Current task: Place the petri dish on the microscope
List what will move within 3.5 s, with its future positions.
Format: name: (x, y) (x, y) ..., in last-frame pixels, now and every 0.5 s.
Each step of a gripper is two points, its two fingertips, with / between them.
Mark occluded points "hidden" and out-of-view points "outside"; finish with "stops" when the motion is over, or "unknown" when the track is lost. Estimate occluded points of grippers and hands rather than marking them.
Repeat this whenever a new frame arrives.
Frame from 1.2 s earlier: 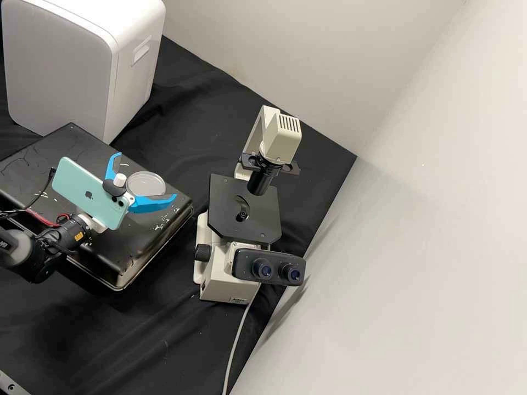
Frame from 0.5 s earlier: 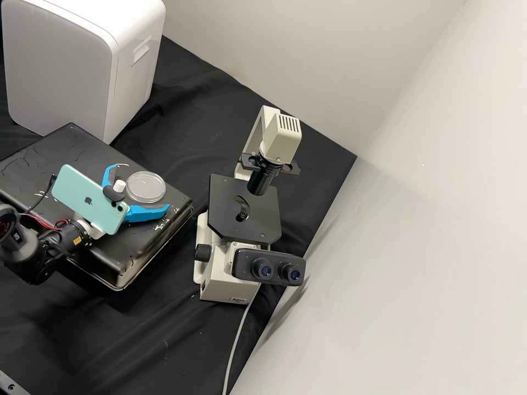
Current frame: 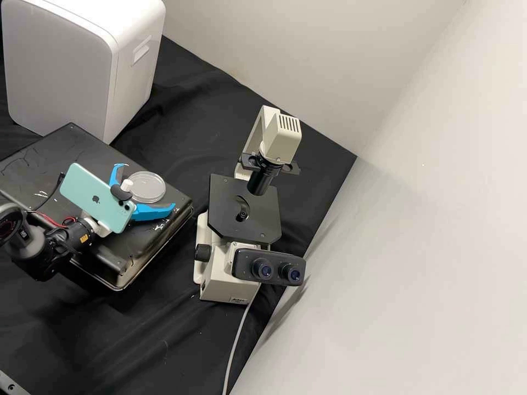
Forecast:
blue robot gripper: (124, 165)/(175, 204) (128, 165)/(179, 202) (127, 164)/(179, 201) (126, 162)/(178, 199) (128, 162)/(177, 196) (132, 163)/(175, 192) (137, 163)/(176, 190) (138, 163)/(177, 190)

